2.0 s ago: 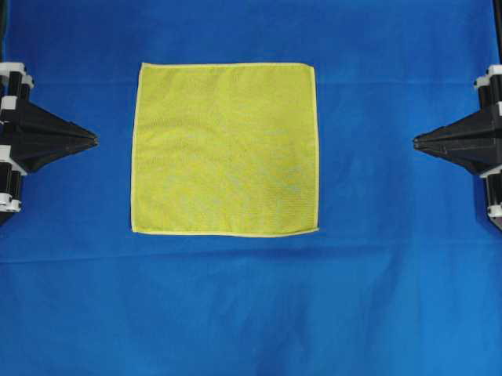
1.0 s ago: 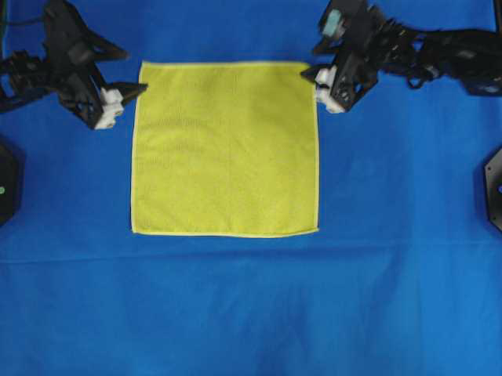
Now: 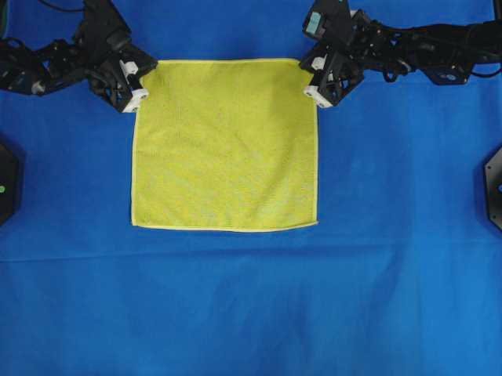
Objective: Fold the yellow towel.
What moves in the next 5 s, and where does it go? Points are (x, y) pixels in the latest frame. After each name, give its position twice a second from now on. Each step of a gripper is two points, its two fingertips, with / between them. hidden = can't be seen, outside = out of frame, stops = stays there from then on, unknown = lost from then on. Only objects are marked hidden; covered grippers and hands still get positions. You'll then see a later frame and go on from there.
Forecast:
yellow towel: (225, 144) (224, 135) (224, 152) (224, 169) (224, 184) (224, 185) (224, 186) (224, 185) (224, 181) (224, 176) (227, 165)
robot's left gripper: (150, 59)/(154, 63) (147, 41)/(151, 46) (153, 97)/(155, 102) (148, 179)/(149, 186) (150, 206)/(150, 213) (153, 189)/(152, 231) (149, 148)/(154, 187) (145, 125)/(154, 161) (137, 122)/(147, 152) (140, 129)/(141, 134) (140, 130)/(142, 136)
robot's right gripper: (301, 68)/(308, 56) (302, 54)/(310, 42) (300, 82)/(306, 68) (301, 168)/(304, 153) (300, 195)/(303, 181) (298, 232)/(305, 186) (295, 172)/(307, 129) (298, 160)/(312, 121) (298, 156)/(310, 124) (302, 146)/(306, 133) (307, 125)/(312, 112)

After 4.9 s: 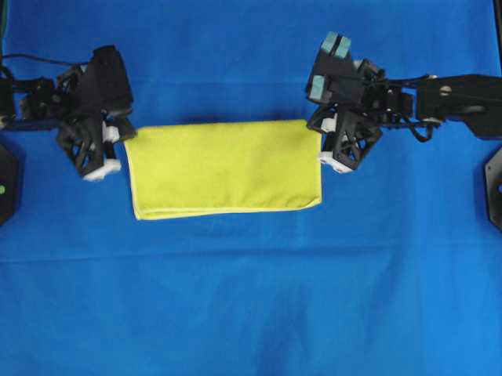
yellow towel: (225, 168) (235, 153) (259, 132) (282, 123) (312, 126) (346, 130) (355, 134) (324, 138) (302, 142) (294, 145) (289, 147)
robot's left gripper: (140, 128)/(142, 134) (137, 137)/(138, 144) (182, 186)/(182, 193) (276, 223)/(274, 231) (308, 229)/(306, 238) (369, 241)/(367, 249) (375, 240)/(374, 248) (300, 236)/(299, 243) (286, 236)/(285, 243) (278, 218)/(270, 261) (229, 198)/(220, 246)
robot's right gripper: (305, 130)/(310, 116) (312, 118)/(318, 103) (308, 64)/(315, 50) (289, 19)/(297, 5) (295, 19)/(303, 5) (348, 27)/(357, 13) (352, 37)/(361, 24) (287, 46)/(294, 33) (276, 49)/(283, 36) (272, 68)/(293, 27) (289, 68)/(310, 27)

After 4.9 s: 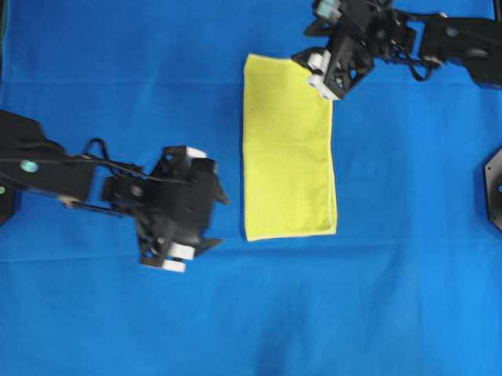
yellow towel: (289, 147) (289, 147) (289, 147) (289, 147) (289, 147) (289, 147) (289, 146) (287, 139) (281, 122) (282, 107) (281, 131)
robot's left gripper: (237, 201)/(228, 248) (186, 152)/(180, 205) (116, 113)/(116, 164) (116, 108)/(118, 159) (169, 69)/(181, 113) (230, 39)/(247, 74) (255, 40)/(267, 63) (257, 53)/(260, 58) (259, 22)/(262, 28) (257, 13)/(260, 19) (253, 62)/(255, 70)
robot's right gripper: (285, 64)/(306, 24) (331, 100)/(347, 51) (381, 121)/(394, 73) (378, 119)/(392, 73) (341, 86)/(363, 48) (312, 78)/(333, 44) (309, 75)/(329, 46) (316, 66)/(324, 55) (317, 47)/(326, 36) (323, 28)/(332, 17) (325, 70)/(332, 57)

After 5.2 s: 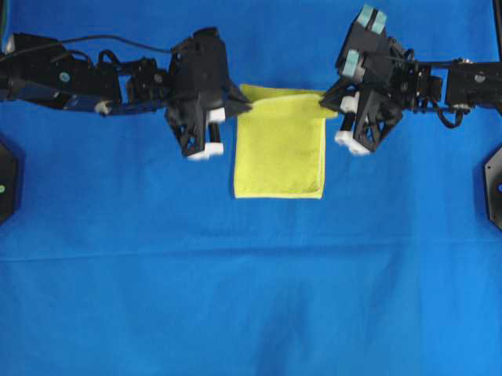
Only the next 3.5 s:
yellow towel: (281, 141) (280, 153) (280, 153) (277, 155) stops
robot's left gripper: (251, 103)/(252, 110) (242, 171)/(242, 179) (241, 176)/(241, 183) (243, 166)/(241, 206) (229, 154)/(226, 198) (152, 132)/(147, 182) (84, 131)/(79, 180) (75, 138)/(69, 184)
robot's right gripper: (322, 109)/(328, 95) (320, 159)/(326, 145) (314, 167)/(320, 153) (306, 195)/(318, 157) (331, 183)/(341, 138) (396, 155)/(403, 102) (436, 158)/(442, 106) (435, 163)/(440, 115)

